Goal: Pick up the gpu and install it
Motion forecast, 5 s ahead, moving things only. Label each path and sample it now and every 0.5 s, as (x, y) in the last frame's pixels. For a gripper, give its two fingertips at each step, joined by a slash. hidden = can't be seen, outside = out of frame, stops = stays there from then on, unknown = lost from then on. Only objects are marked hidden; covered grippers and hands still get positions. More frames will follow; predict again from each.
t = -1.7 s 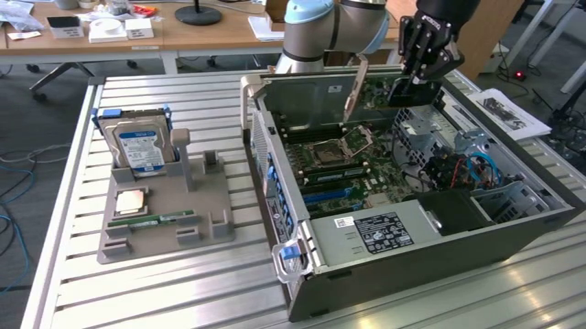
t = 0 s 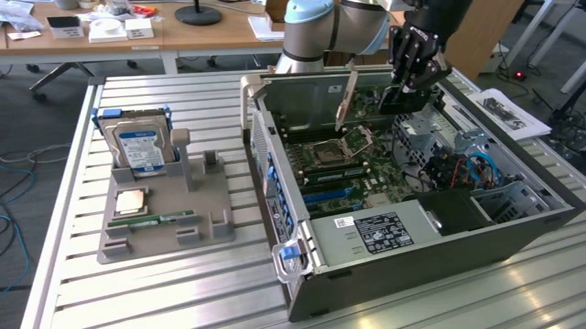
graphics card with metal bracket: (384, 99) (382, 102) (380, 106) (377, 110) (375, 113) (374, 115) (372, 116) (370, 116) (364, 117) (359, 119) (357, 120)
gripper: (394, 94)/(399, 100) (391, 98)/(396, 104) (389, 102)/(394, 109) (387, 106)/(391, 113) (385, 110)/(389, 117) (384, 112)/(388, 119) (383, 113)/(388, 119) (380, 113)/(384, 120) (373, 115)/(378, 121) (368, 116)/(372, 122) (368, 117)/(372, 123)

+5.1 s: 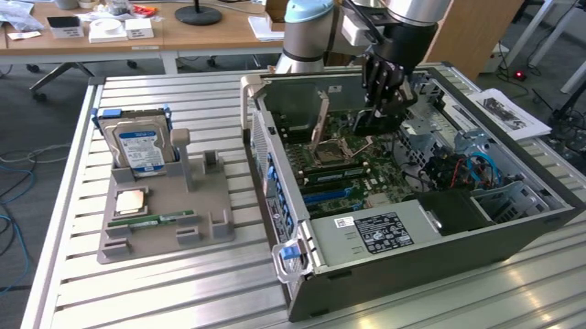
graphics card with metal bracket: (357, 121) (359, 125) (360, 127) (361, 130) (359, 133) (358, 137) (356, 140) (354, 143) stops
gripper: (368, 117)/(373, 124) (370, 120)/(375, 127) (372, 124)/(377, 131) (372, 126)/(377, 133) (370, 129)/(374, 136) (368, 133)/(373, 140) (367, 136)/(371, 143) (366, 139)/(370, 146) stops

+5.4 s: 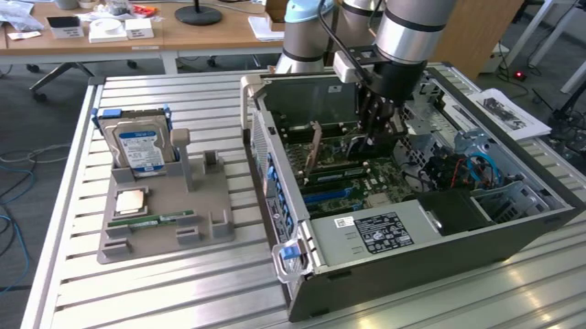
graphics card with metal bracket: (350, 147) (350, 149) (351, 151) (350, 154) (349, 157) (348, 160) (347, 163) (346, 165) (345, 167) stops
gripper: (361, 143)/(366, 150) (361, 144)/(365, 151) (363, 147)/(367, 154) (362, 149)/(367, 156) (361, 153)/(365, 160) (359, 156)/(363, 163) (358, 158)/(362, 165) (357, 160)/(360, 167) (356, 162)/(360, 169) stops

